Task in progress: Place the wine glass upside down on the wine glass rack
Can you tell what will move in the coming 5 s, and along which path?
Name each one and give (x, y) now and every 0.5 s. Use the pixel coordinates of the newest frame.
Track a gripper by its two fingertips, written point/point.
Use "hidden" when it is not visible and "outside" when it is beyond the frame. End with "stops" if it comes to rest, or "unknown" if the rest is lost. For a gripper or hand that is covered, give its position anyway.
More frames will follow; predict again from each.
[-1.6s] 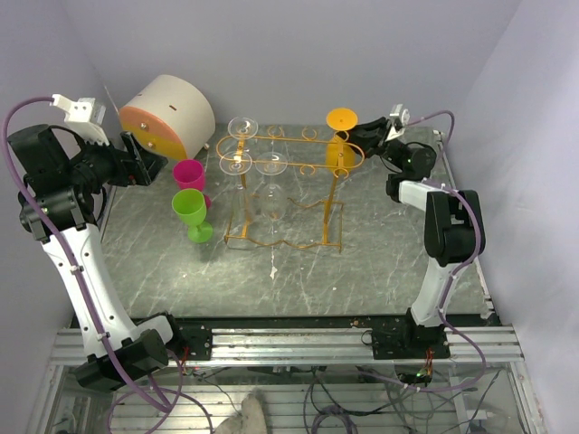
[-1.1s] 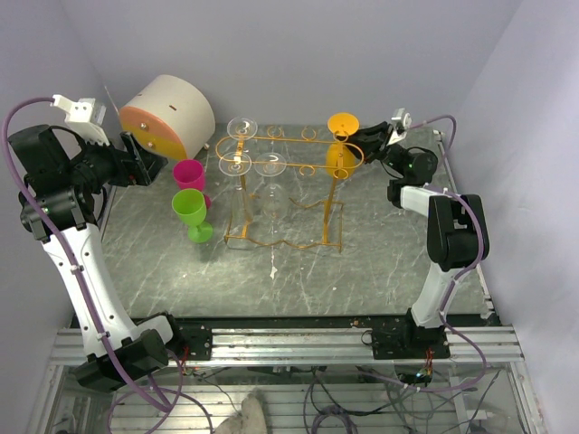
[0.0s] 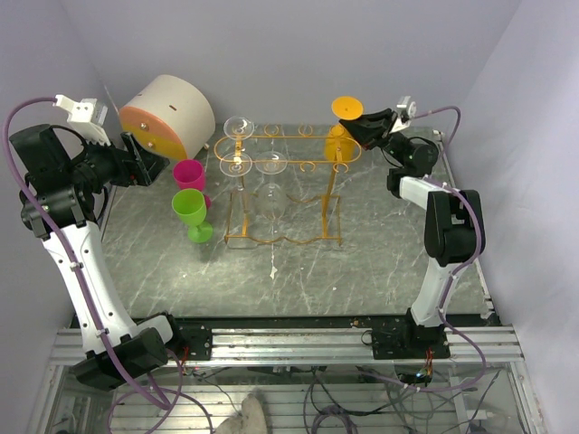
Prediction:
orange wine glass: (342, 137) (337, 142) (334, 146) (335, 150) (338, 154) (338, 156) stops
robot's left gripper: (140, 157)/(167, 159) (140, 157)/(166, 159) (141, 157)/(167, 158) (142, 158)/(167, 159) (143, 160)/(168, 161) (144, 161)/(169, 162) (144, 163)/(169, 163) (128, 169)/(158, 166) (124, 179)/(144, 178) (169, 201)/(177, 201) (168, 206)/(177, 206)
robot's right gripper: (341, 118)/(343, 116) (335, 125)/(336, 123) (333, 128)/(334, 126) (334, 133)/(335, 130) (334, 137)/(335, 135) (335, 142)/(337, 140) (331, 156)/(340, 140) (347, 165)/(363, 144) (386, 178)/(401, 179) (382, 195)/(394, 207) (373, 199)/(384, 210)

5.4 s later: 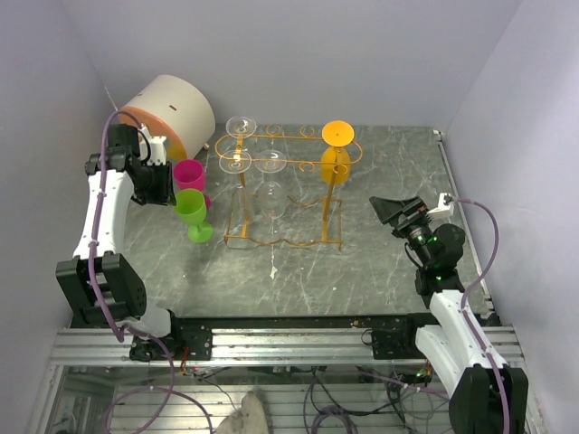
green wine glass: (193, 212) (193, 212) (194, 216) (167, 196) (121, 125) (130, 99) (154, 110) (166, 125) (168, 129) stops
robot's left gripper: (168, 203)/(176, 203) (172, 204)/(180, 204) (176, 205)/(176, 205) (151, 191)/(151, 191) (76, 130)/(76, 130) (107, 113)/(107, 113) (118, 142)/(118, 142) (134, 155)/(134, 155) (136, 161)/(136, 161) stops
robot's right gripper: (372, 198)/(384, 208) (373, 197)/(385, 206) (372, 197)/(383, 206) (389, 180)/(407, 184) (405, 94)/(419, 89) (279, 86)/(275, 97) (206, 95)/(206, 103) (204, 100)/(191, 98) (187, 98)/(176, 98) (178, 98)/(173, 98) (172, 97)/(167, 97)

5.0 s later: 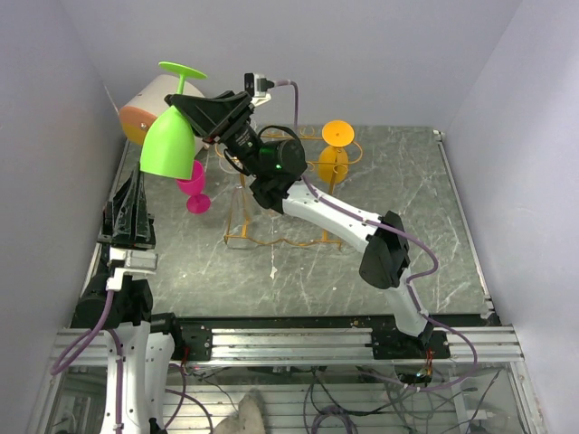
green wine glass: (171, 131) (172, 134) (174, 138) (222, 111) (304, 161) (331, 202) (337, 209) (343, 207) (341, 205) (338, 203) (334, 198)
robot's left gripper: (139, 163)/(139, 163) (139, 163)/(139, 163) (140, 166)/(144, 167) (89, 148)/(145, 159) (70, 156)/(123, 160) (74, 173)/(120, 175) (78, 179)/(123, 181) (80, 180)/(125, 183) (81, 181)/(126, 184) (83, 183)/(127, 186) (86, 184)/(129, 187)
robot's right gripper: (172, 97)/(167, 97) (173, 101)/(170, 101) (178, 100)/(177, 100) (214, 65)/(214, 64) (316, 123)/(317, 121) (322, 177)/(324, 176) (335, 178)/(337, 178) (344, 177)/(346, 176) (340, 177)/(342, 176) (338, 178)/(340, 178) (333, 178)/(347, 175)

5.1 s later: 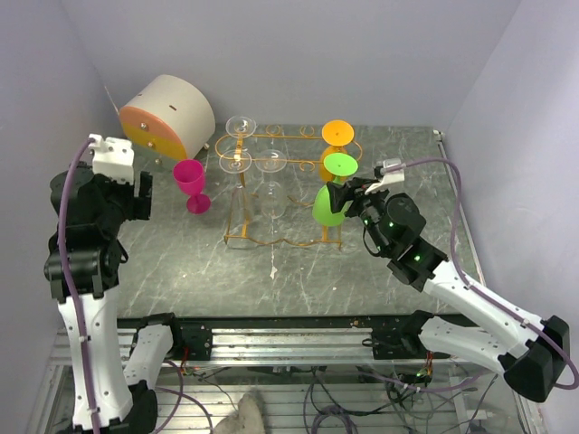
pink wine glass: (192, 184) (192, 184) (192, 184) (192, 184) (192, 184) (192, 184) (187, 179) (149, 114) (153, 91) (186, 109) (193, 123)
robot's left gripper: (102, 184)/(143, 190) (146, 172)/(174, 178) (171, 167)/(184, 167) (174, 164)/(186, 165) (174, 167)/(183, 168) (174, 169)/(181, 170) (175, 170)/(175, 170) (109, 106)/(109, 106) (149, 108)/(149, 108) (149, 128)/(149, 128) (158, 141)/(158, 141)
robot's right gripper: (330, 181)/(353, 177) (338, 190)/(370, 184) (347, 200)/(375, 190) (342, 196)/(370, 186) (341, 195)/(369, 186) (341, 195)/(370, 186) (344, 196)/(371, 187) (374, 163)/(394, 151) (258, 119)/(249, 118) (243, 94)/(227, 97) (200, 101)/(194, 103)

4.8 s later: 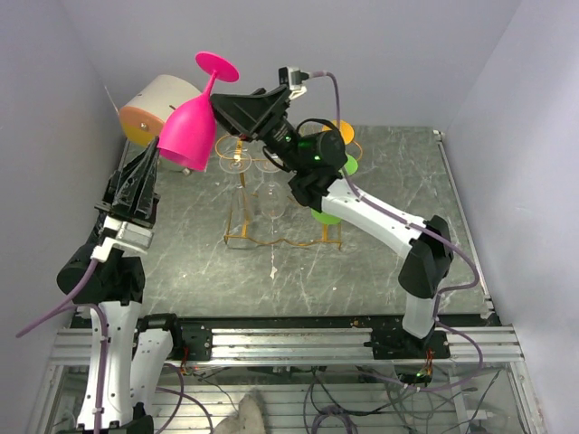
pink wine glass: (194, 122) (191, 125) (194, 127) (195, 127) (188, 125) (225, 114) (298, 186) (307, 210) (307, 213) (306, 209) (306, 206)
robot's left gripper: (158, 138)/(158, 138) (158, 145)/(158, 145) (160, 146)/(160, 146) (160, 150)/(160, 150) (133, 118)/(172, 138) (125, 144)/(160, 161) (118, 173)/(154, 182) (121, 193)/(160, 200) (128, 198)/(165, 206) stops
robot's right gripper: (211, 96)/(202, 98) (202, 96)/(199, 97) (205, 95)/(199, 96) (202, 93)/(201, 94) (201, 88)/(200, 88) (236, 72)/(236, 72) (305, 153)/(306, 152) (305, 192)/(307, 191) (305, 188)/(307, 187) (304, 183)/(306, 183) (306, 181)/(308, 181)

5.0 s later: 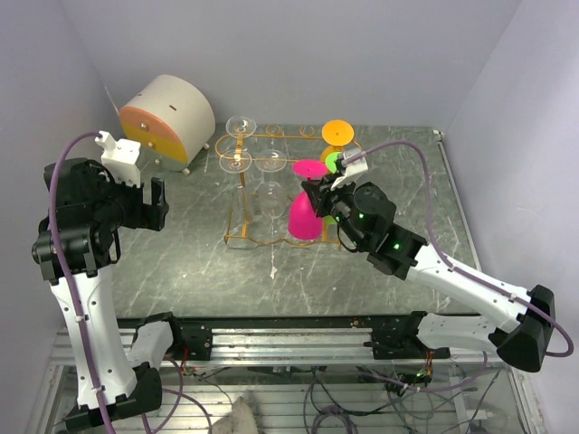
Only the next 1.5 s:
pink wine glass: (306, 206) (303, 202) (302, 193) (303, 191)
robot's right gripper: (306, 181)/(308, 180) (302, 177)/(305, 176) (298, 177)/(325, 170) (357, 150)/(395, 160)

